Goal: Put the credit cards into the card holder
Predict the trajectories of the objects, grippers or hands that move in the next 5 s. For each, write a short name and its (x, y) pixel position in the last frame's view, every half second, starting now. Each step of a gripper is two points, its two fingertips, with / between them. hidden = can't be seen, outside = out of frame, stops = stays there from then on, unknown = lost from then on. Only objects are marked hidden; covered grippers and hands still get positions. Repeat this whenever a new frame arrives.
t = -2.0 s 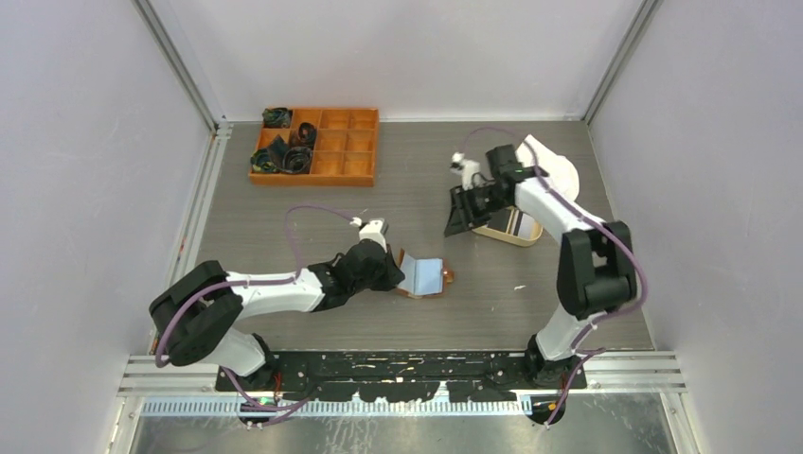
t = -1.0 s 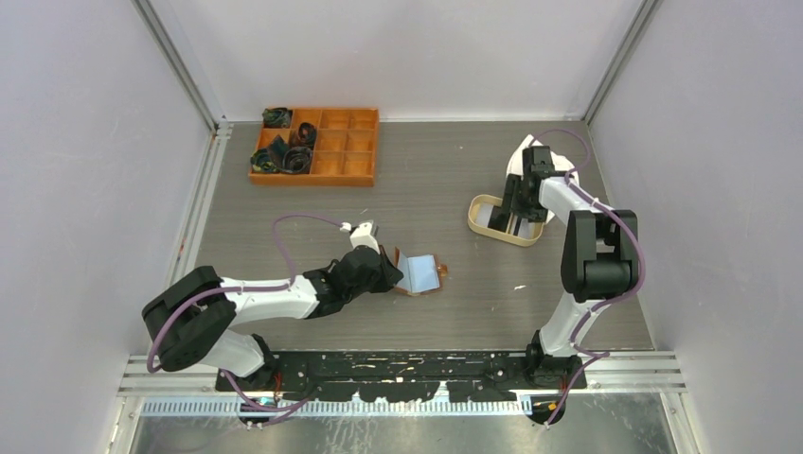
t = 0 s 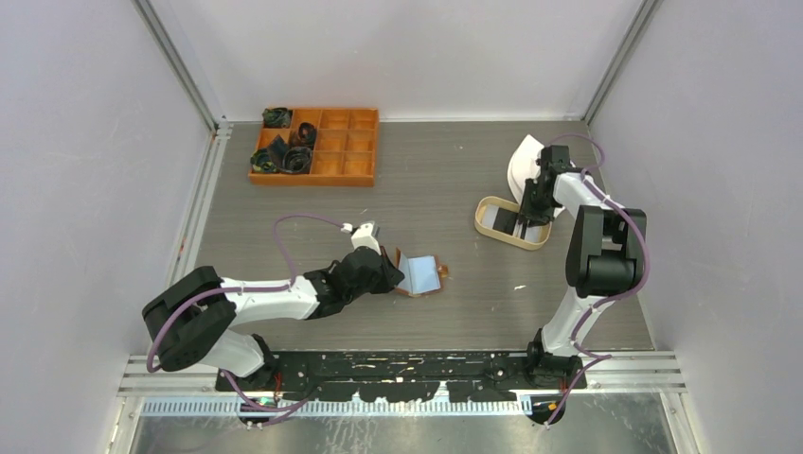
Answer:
beige oval tray: (513, 223) (513, 223) (513, 223) (515, 223) (521, 224) (526, 225) (530, 226) (536, 227) (535, 228) (514, 224) (492, 221)
black credit card: (504, 221) (503, 220) (501, 220) (502, 219) (507, 219) (512, 220) (518, 222) (522, 224) (522, 224) (500, 221) (479, 219)
robot's right gripper: (521, 223)/(529, 225) (504, 226)/(508, 227) (496, 220)/(518, 219) (515, 226)/(540, 225) (525, 230)/(538, 230) (539, 225)/(549, 225) (550, 226)/(557, 227) (557, 228)/(561, 229) (548, 224)/(568, 228) (563, 232)/(586, 235) (542, 229)/(547, 230)

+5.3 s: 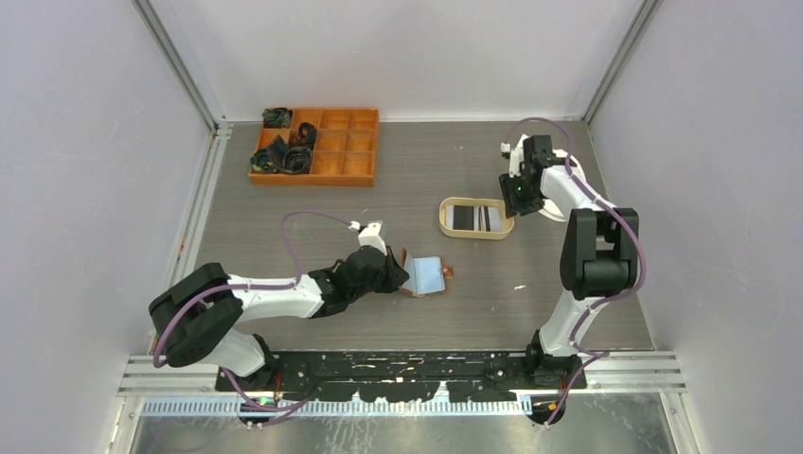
robot's left gripper: (406, 274)/(407, 274) (403, 274)/(405, 274) (406, 274)/(408, 274) (407, 274)/(408, 274) (407, 274)/(408, 274) (407, 274)/(408, 274) (407, 274)/(409, 274) (389, 262)/(405, 264) (396, 248)/(408, 252) (427, 242)/(436, 247) (469, 201)/(486, 201)
robot's right gripper: (509, 216)/(522, 214) (487, 192)/(509, 185) (483, 218)/(503, 214) (478, 221)/(501, 217) (490, 218)/(501, 216) (506, 210)/(514, 208) (497, 214)/(513, 212) (484, 213)/(499, 211) (437, 248)/(439, 247) (412, 253)/(415, 253) (508, 203)/(515, 204)

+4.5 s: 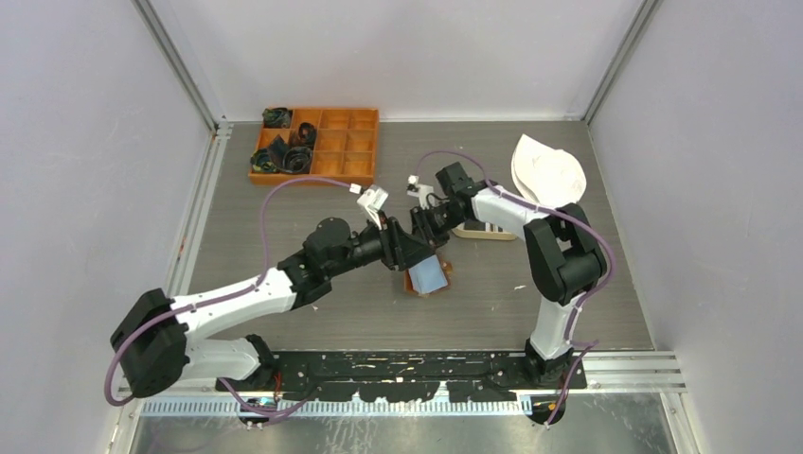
robot's left gripper: (426, 243)/(435, 248) (470, 203)/(485, 202) (457, 213)/(479, 214) (454, 211)/(478, 211) (458, 213)/(480, 213) (463, 216)/(480, 214) (472, 217)/(484, 213) (475, 219)/(481, 216) (477, 218)/(482, 215) (481, 214)/(486, 211) (492, 213)/(497, 211)
robot's right gripper: (410, 256)/(413, 255) (506, 202)/(513, 204) (515, 209)/(521, 210) (505, 218)/(511, 219) (518, 200)/(524, 201) (518, 215)/(525, 217) stops

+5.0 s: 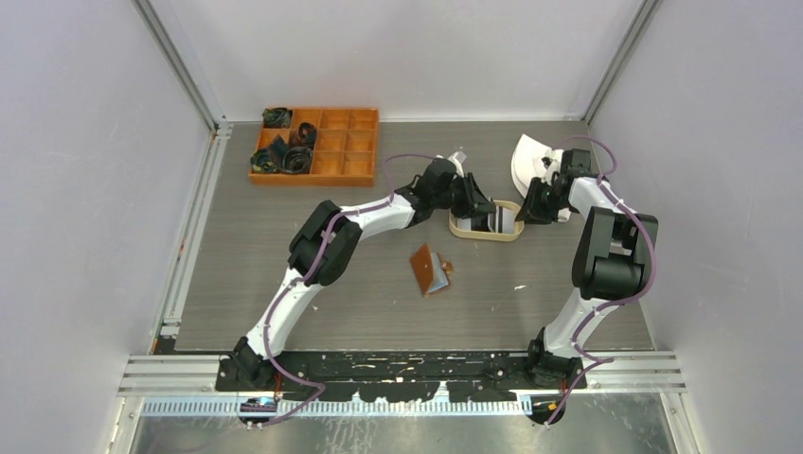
black credit card: (481, 218) (480, 218) (479, 218) (478, 218) (474, 217) (473, 215) (471, 209) (468, 201) (440, 235) (418, 254) (396, 270)
robot's left gripper: (492, 213)/(497, 211) (487, 221)/(496, 218) (485, 222)/(494, 220) (482, 222)/(484, 222) (479, 215)/(483, 213) (478, 216)/(483, 214) (475, 217)/(476, 217) (468, 208)/(469, 208) (441, 236)/(442, 236) (398, 261)/(399, 262) (385, 277)/(386, 277)
robot's right gripper: (516, 219)/(522, 221) (513, 219)/(519, 221) (513, 219)/(519, 221) (512, 219)/(518, 221) (509, 218)/(515, 220) (508, 218)/(515, 220) (508, 218)/(515, 220) (508, 207)/(522, 210) (471, 239)/(482, 221) (463, 260)/(464, 255) (459, 283)/(459, 281)

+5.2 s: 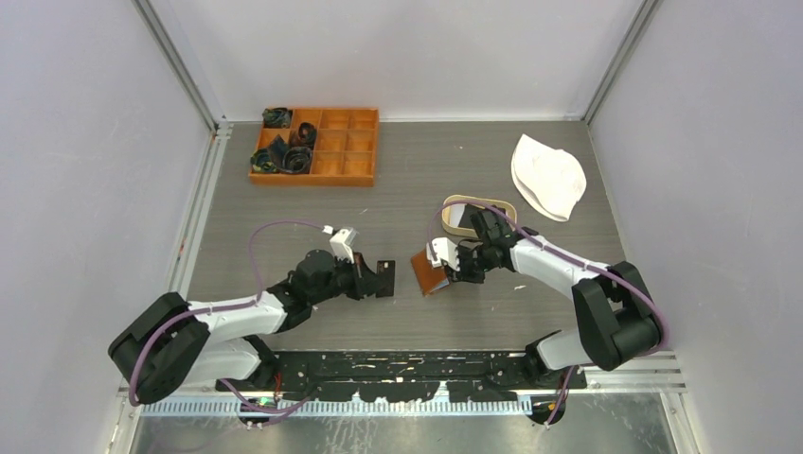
brown card holder with blue sleeves: (430, 271) (430, 271) (429, 272) (426, 271) (416, 267) (415, 267) (420, 274) (418, 274) (415, 269) (415, 266) (418, 261)
black credit card: (385, 278) (394, 278) (400, 276) (397, 275) (371, 272) (368, 288) (385, 267) (380, 258) (375, 261) (390, 268) (394, 267)
robot's left gripper: (385, 281)/(386, 281) (394, 280)/(395, 280) (401, 278)/(402, 278) (399, 277)/(400, 277) (371, 275)/(372, 275) (368, 291)/(369, 291) (398, 274)/(399, 274) (387, 259)/(388, 259) (364, 262)/(366, 262) (393, 275)/(394, 275) (389, 275)/(390, 276)
robot's right gripper: (452, 279)/(452, 277) (445, 276)/(445, 274) (434, 275)/(434, 272) (415, 263)/(416, 261) (402, 260)/(405, 257) (410, 274)/(413, 271) (409, 280)/(411, 277) (411, 273)/(414, 270) (407, 266)/(412, 264) (407, 265)/(411, 263) (415, 262)/(420, 259)

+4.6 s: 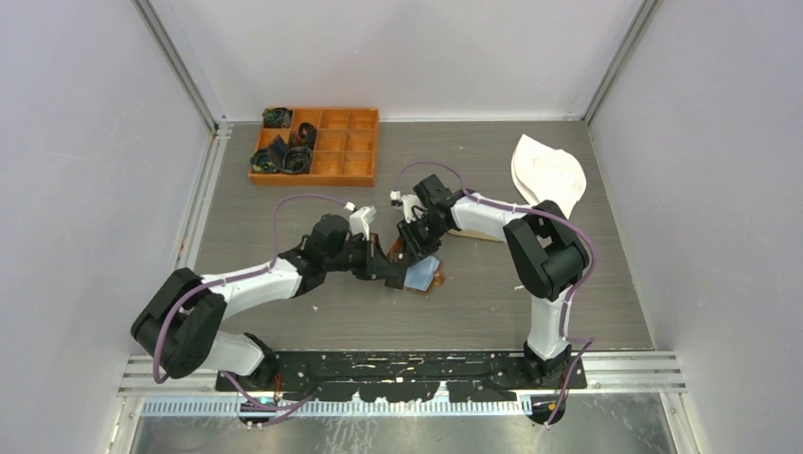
brown card holder with blue sleeves: (415, 266) (419, 260) (422, 257) (422, 257) (416, 254) (414, 251) (416, 247) stops
black credit card: (397, 271) (392, 266) (396, 266) (400, 267) (398, 258) (396, 251) (400, 246) stops
robot's left gripper: (397, 272)/(398, 272) (390, 271)/(391, 271) (395, 268)/(396, 268) (402, 270)/(403, 270) (400, 259)/(401, 260) (395, 252)/(396, 252) (399, 248)/(400, 249) stops
robot's right gripper: (407, 265)/(411, 263) (419, 262)/(425, 257) (431, 249)/(441, 242) (427, 249)/(435, 241) (410, 244)/(414, 236) (418, 237)/(425, 226) (438, 265)/(448, 256) (433, 265)/(440, 254) (444, 251)/(446, 246) (441, 245)/(453, 225) (437, 239)/(456, 238)

